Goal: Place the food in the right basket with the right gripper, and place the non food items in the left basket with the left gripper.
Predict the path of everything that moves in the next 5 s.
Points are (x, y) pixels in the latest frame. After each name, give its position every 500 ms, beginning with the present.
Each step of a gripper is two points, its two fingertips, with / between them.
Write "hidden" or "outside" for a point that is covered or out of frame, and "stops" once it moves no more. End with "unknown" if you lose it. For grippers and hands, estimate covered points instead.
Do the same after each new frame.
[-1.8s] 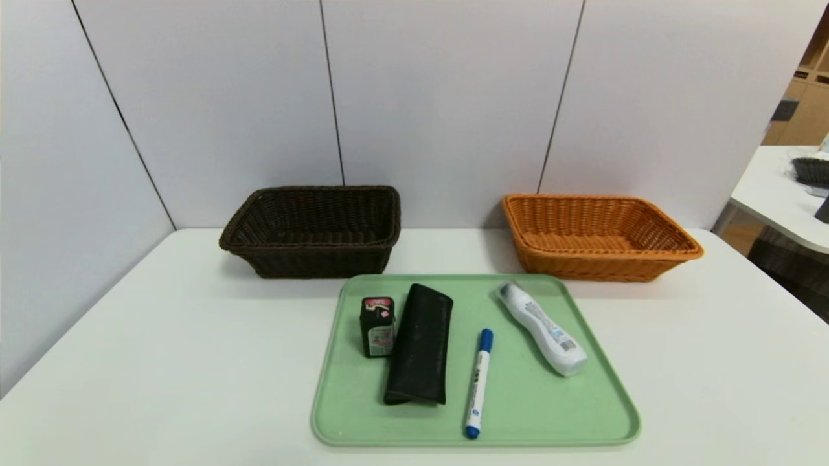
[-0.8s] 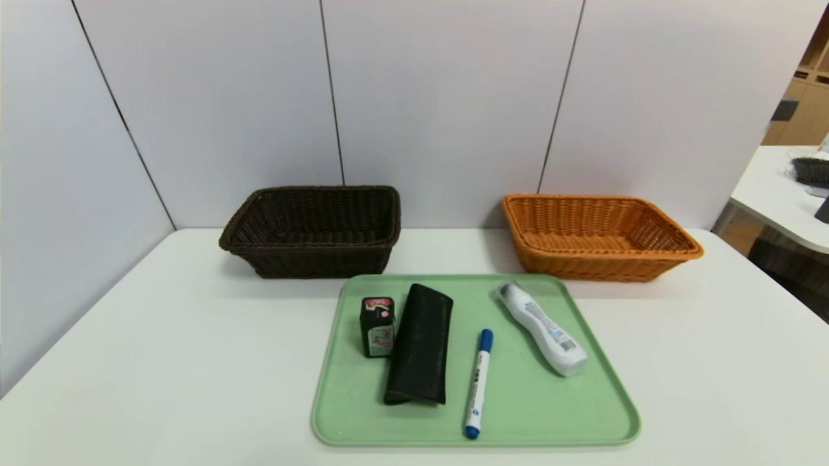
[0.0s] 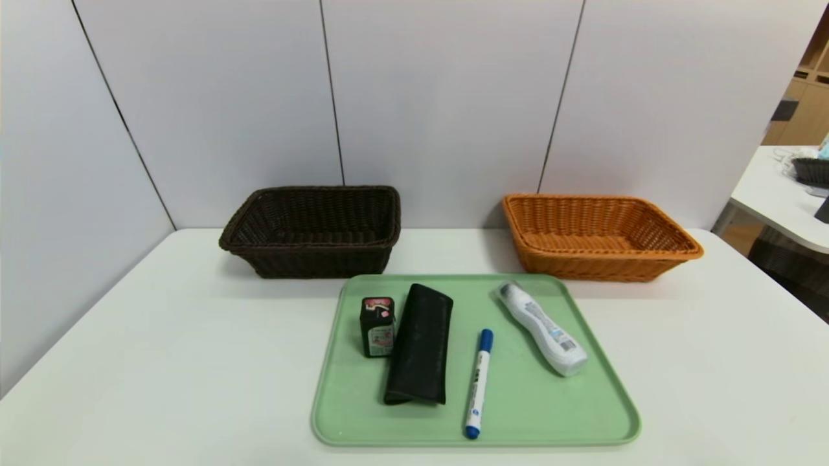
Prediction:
robot's left gripper: outside outside (42, 286)/(105, 330) (186, 296)/(245, 327) (237, 322)/(298, 349) (237, 335)/(297, 363) (238, 337)/(298, 367) (235, 340)/(295, 371) (235, 337)/(295, 367) stops
robot's right gripper: outside outside (792, 299)/outside (657, 295)/(698, 243) (573, 292)/(616, 249) (563, 303)/(606, 270) (557, 326)/(604, 296) (535, 327)/(582, 300) (530, 335)/(575, 309) (523, 340)/(567, 316) (530, 351)/(572, 322)

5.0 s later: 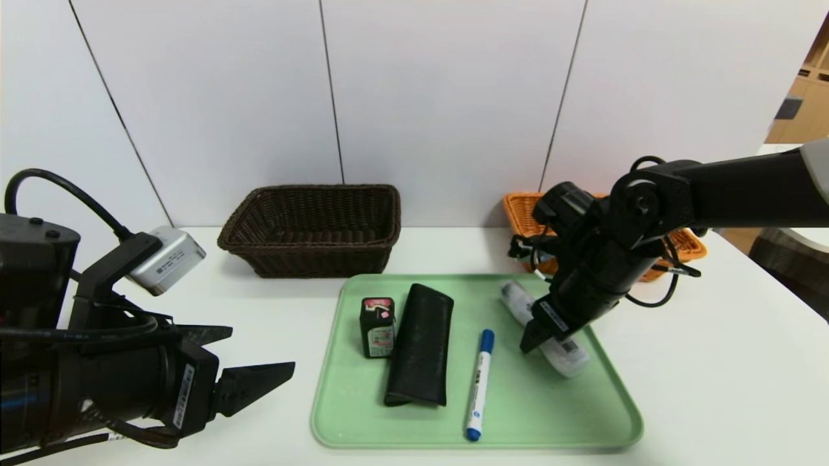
white plastic bottle: (544, 329) (545, 330) (547, 331) (552, 321) (546, 259) (539, 165) (495, 61) (411, 51) (376, 75) (359, 128) (350, 157)
robot's left gripper: (230, 335)/(291, 366) (228, 335)/(289, 366) (227, 335)/(288, 366) (227, 334)/(288, 366) (228, 331)/(288, 362) (227, 330)/(287, 362) (221, 327)/(282, 359) (209, 328)/(270, 361) (207, 330)/(267, 363) (208, 339)/(268, 373) (209, 342)/(269, 377)
robot's right gripper: (530, 351)/(572, 322) (526, 348)/(565, 320) (540, 339)/(553, 330) (541, 333)/(553, 325) (542, 273)/(555, 264) (535, 171)/(551, 160) (480, 79)/(499, 69) (398, 58)/(419, 48) (368, 79)/(387, 70) (352, 144)/(368, 136) (340, 171)/(355, 162)

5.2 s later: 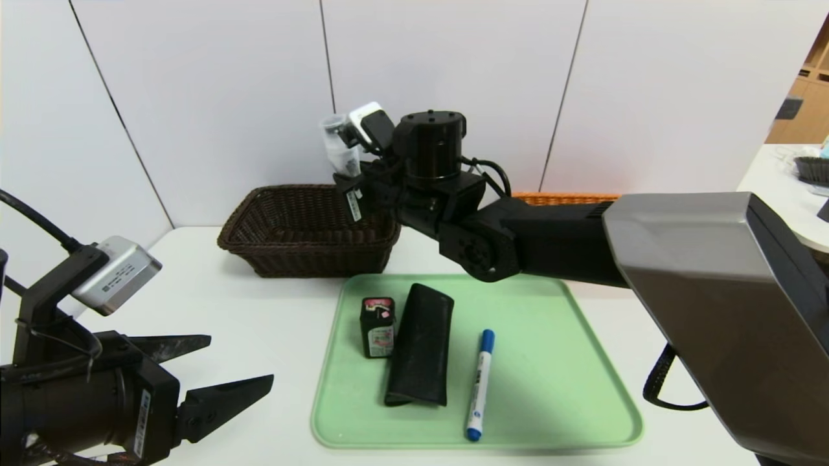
white plastic bottle: (347, 163) (358, 176) (359, 195) (359, 215) (364, 223) stops
robot's left gripper: (209, 343)/(269, 378) (211, 343)/(271, 379) (213, 342)/(273, 377) (219, 336)/(279, 369) (224, 334)/(284, 367) (224, 333)/(283, 366) (218, 332)/(278, 365) (210, 333)/(270, 368) (201, 336)/(261, 373) (198, 336)/(258, 373) (194, 343)/(253, 382)
robot's right gripper: (341, 174)/(355, 166) (353, 186)/(367, 178) (354, 195)/(367, 187) (349, 209)/(368, 196) (342, 205)/(378, 182) (342, 151)/(393, 122) (405, 125)/(471, 90) (475, 170)/(551, 143) (542, 260)/(613, 218) (610, 296)/(683, 254) (659, 327)/(737, 288)

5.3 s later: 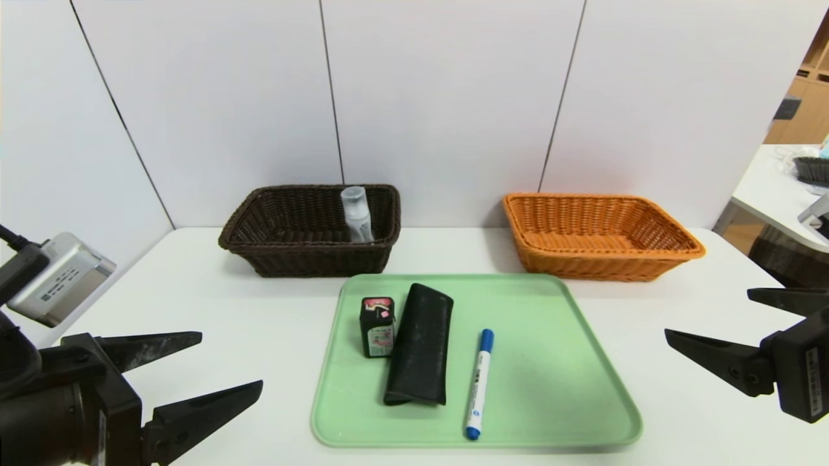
robot's left gripper: (199, 341)/(257, 384) (245, 333)/(304, 383) (324, 331)/(401, 377) (382, 342)/(471, 379) (409, 359)/(498, 389) (440, 359)/(526, 387) (460, 367)/(542, 397) (454, 380)/(530, 412) (447, 382)/(521, 412) (461, 386)/(506, 404) (479, 396)/(486, 399)
robot's right gripper: (673, 336)/(751, 297) (676, 354)/(753, 313) (679, 372)/(755, 328) (684, 384)/(758, 337) (694, 398)/(767, 348) (707, 417)/(780, 364) (710, 426)/(782, 372) (714, 433)/(786, 378) (719, 442)/(789, 384) (723, 451)/(793, 392) (722, 454)/(792, 394)

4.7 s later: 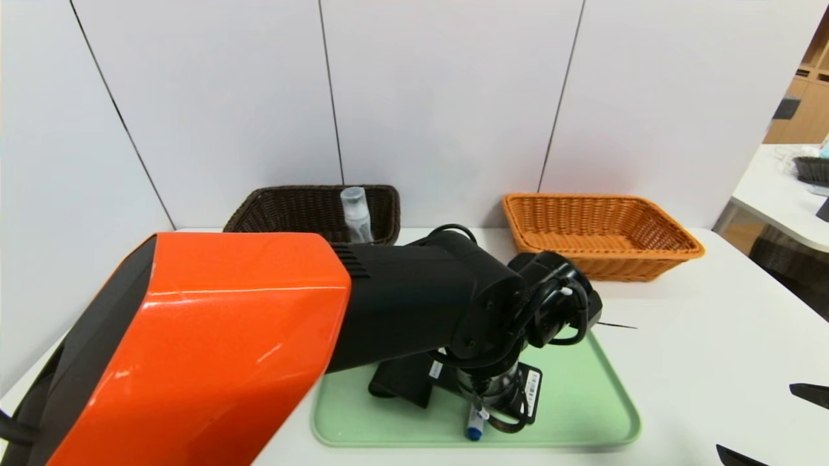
white marker with blue cap: (482, 384) (482, 386) (485, 316) (460, 219) (406, 149) (359, 130) (325, 142) (317, 166) (316, 177) (307, 177) (303, 192)
robot's left gripper: (470, 390)/(498, 402) (480, 396)/(487, 398) (486, 327)/(493, 330) (458, 228)/(466, 233) (391, 160)/(396, 166) (333, 132)/(336, 139) (294, 140)/(295, 146) (296, 168)/(297, 173) (306, 193)/(306, 197) (299, 187)/(300, 191) (290, 195)/(291, 199)
robot's right gripper: (722, 453)/(792, 393) (723, 457)/(792, 397) (722, 459)/(791, 399) (726, 464)/(794, 401) (733, 465)/(801, 400) outside/(804, 407) outside/(804, 416) outside/(807, 423) stops

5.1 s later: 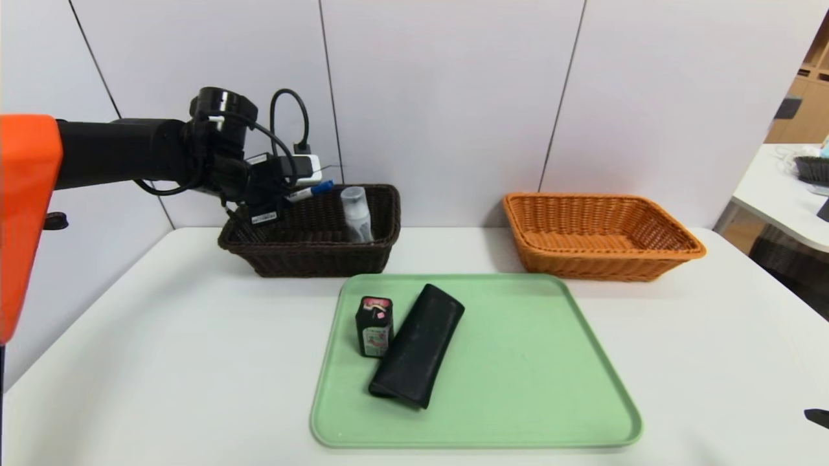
white marker with blue cap: (303, 194) (315, 210) (320, 230) stops
robot's left gripper: (291, 198)/(292, 202) (300, 212)/(302, 220) (296, 194)/(301, 227) (283, 144)/(298, 193) (302, 114)/(337, 164) (307, 112)/(362, 150) (307, 157)/(375, 185) (332, 210)/(403, 233) (363, 242)/(430, 267) (381, 270)/(447, 296) (395, 294)/(460, 324)

